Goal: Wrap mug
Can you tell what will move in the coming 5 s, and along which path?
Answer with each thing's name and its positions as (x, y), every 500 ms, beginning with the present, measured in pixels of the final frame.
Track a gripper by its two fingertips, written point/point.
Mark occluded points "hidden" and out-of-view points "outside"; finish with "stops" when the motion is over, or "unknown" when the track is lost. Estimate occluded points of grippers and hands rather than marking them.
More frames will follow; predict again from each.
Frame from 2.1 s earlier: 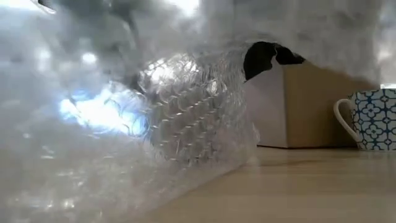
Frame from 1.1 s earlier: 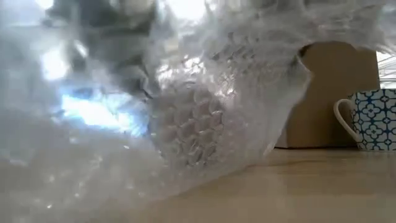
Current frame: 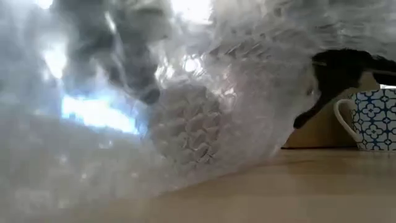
bubble wrap sheet: (162, 98) (153, 99) (143, 108) (139, 110) (137, 110) (135, 110) (133, 111) (131, 113) (127, 96) (133, 95) (139, 94)
white mug with blue leaf pattern: (199, 124) (205, 123) (212, 123) (215, 122) (217, 122) (219, 122) (219, 122) (219, 122) (220, 121) (225, 121) (229, 120)
left gripper: (150, 103)/(161, 93) (167, 118)/(176, 106) (175, 128)/(187, 116) (178, 131)/(190, 119) (180, 132)/(193, 120) (183, 133)/(195, 121) (183, 133)/(195, 121) (183, 133)/(195, 121) (184, 136)/(197, 123) (188, 136)/(200, 123) (192, 136)/(202, 123)
right gripper: (247, 99)/(296, 127) (249, 81)/(262, 88) (258, 72)/(265, 74) (257, 72)/(265, 73) (254, 72)/(262, 74) (251, 73)/(259, 74) (249, 76)/(257, 77) (244, 79)/(252, 81) (245, 87)/(254, 87) (256, 83)/(272, 81) (267, 78)/(290, 75)

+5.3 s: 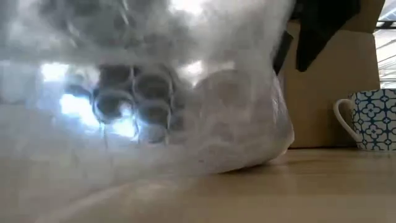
bubble wrap sheet: (142, 93) (263, 90) (285, 90) (164, 87) (164, 87) (164, 87) (163, 89) (157, 92) (152, 97) (148, 102) (147, 103)
white mug with blue leaf pattern: (232, 120) (243, 120) (249, 120) (249, 120) (255, 120) (261, 119) (270, 120) (265, 117) (261, 116) stops
left gripper: (195, 136)/(204, 123) (204, 138)/(212, 124) (207, 136)/(215, 124) (205, 136)/(213, 124) (205, 136)/(213, 123) (204, 135)/(213, 123) (206, 136)/(213, 123) (202, 121)/(208, 109) (196, 96)/(202, 84) (192, 71)/(198, 59) (193, 70)/(198, 58)
right gripper: (274, 76)/(301, 71) (288, 77)/(322, 68) (282, 62)/(297, 59) (272, 84)/(278, 82) (276, 80)/(285, 81) (280, 77)/(291, 81) (291, 82)/(310, 82) (290, 90)/(309, 89) (288, 93)/(303, 94) (294, 93)/(307, 95) (284, 83)/(295, 84)

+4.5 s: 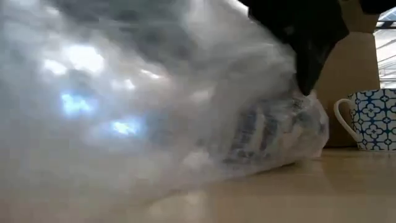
bubble wrap sheet: (148, 102) (147, 103) (146, 104) (144, 105) (152, 108) (167, 148) (157, 153) (157, 149) (155, 149) (155, 147) (158, 143)
white mug with blue leaf pattern: (262, 118) (261, 118) (259, 119) (258, 119) (244, 119) (237, 119) (235, 123) stops
left gripper: (192, 71)/(198, 59) (193, 70)/(198, 58) (195, 70)/(198, 57) (198, 76)/(202, 64) (201, 74)/(205, 65) (215, 81)/(219, 74) (212, 87)/(216, 80) (196, 96)/(201, 90) (176, 109)/(184, 103) (175, 108)/(184, 102) (183, 103)/(192, 96)
right gripper: (294, 93)/(307, 95) (284, 83)/(295, 84) (274, 73)/(284, 72) (272, 75)/(282, 73) (288, 90)/(298, 90) (275, 108)/(290, 112) (265, 104)/(277, 108) (257, 101)/(268, 105) (255, 99)/(266, 103) (252, 97)/(263, 101) (248, 97)/(259, 101)

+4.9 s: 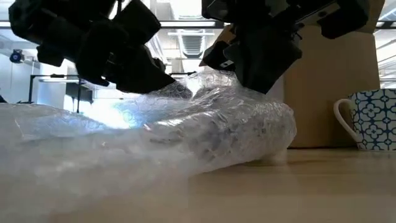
bubble wrap sheet: (158, 144) (158, 142) (158, 140) (157, 135) (157, 131) (158, 131) (158, 131) (162, 134) (170, 138) (174, 140) (175, 141)
white mug with blue leaf pattern: (235, 126) (235, 126) (242, 126) (245, 126) stops
left gripper: (184, 101)/(192, 95) (176, 113)/(192, 102) (185, 123)/(203, 111) (191, 126)/(210, 114) stops
right gripper: (249, 96)/(260, 100) (246, 99)/(257, 103) (248, 103)/(258, 107) (238, 78)/(246, 81) (237, 77)/(246, 80) (246, 97)/(256, 100) (248, 83)/(257, 86) (245, 72)/(253, 76) (241, 76)/(249, 79) (241, 82)/(250, 85) (243, 89)/(253, 93)

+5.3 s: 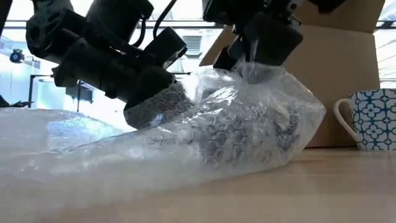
bubble wrap sheet: (176, 141) (176, 140) (176, 144) (176, 143) (176, 141) (175, 143) (175, 146) (174, 142) (174, 136) (174, 131) (173, 135)
right gripper: (245, 94)/(255, 97) (245, 92)/(255, 95) (244, 105)/(255, 108) (249, 106)/(260, 109) (254, 97)/(265, 99) (253, 105)/(264, 105) (251, 113)/(263, 112) (247, 103)/(258, 103) (241, 86)/(250, 88) (249, 47)/(259, 49) (250, 69)/(259, 71)

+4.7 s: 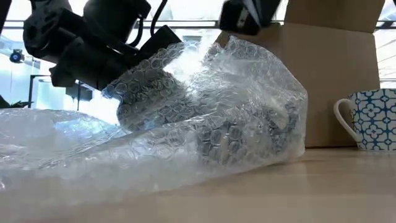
bubble wrap sheet: (173, 130) (172, 138) (170, 139) (167, 127) (166, 136) (167, 144) (164, 130) (167, 132) (171, 136) (172, 138) (174, 142)
right gripper: (257, 26)/(266, 27) (245, 98)/(255, 101) (240, 107)/(250, 110) (235, 57)/(243, 59) (239, 99)/(249, 102) (244, 112)/(255, 114) (241, 76)/(250, 79) (230, 81)/(241, 84) (231, 96)/(242, 99) (233, 101)/(244, 104) (232, 104)/(243, 107)

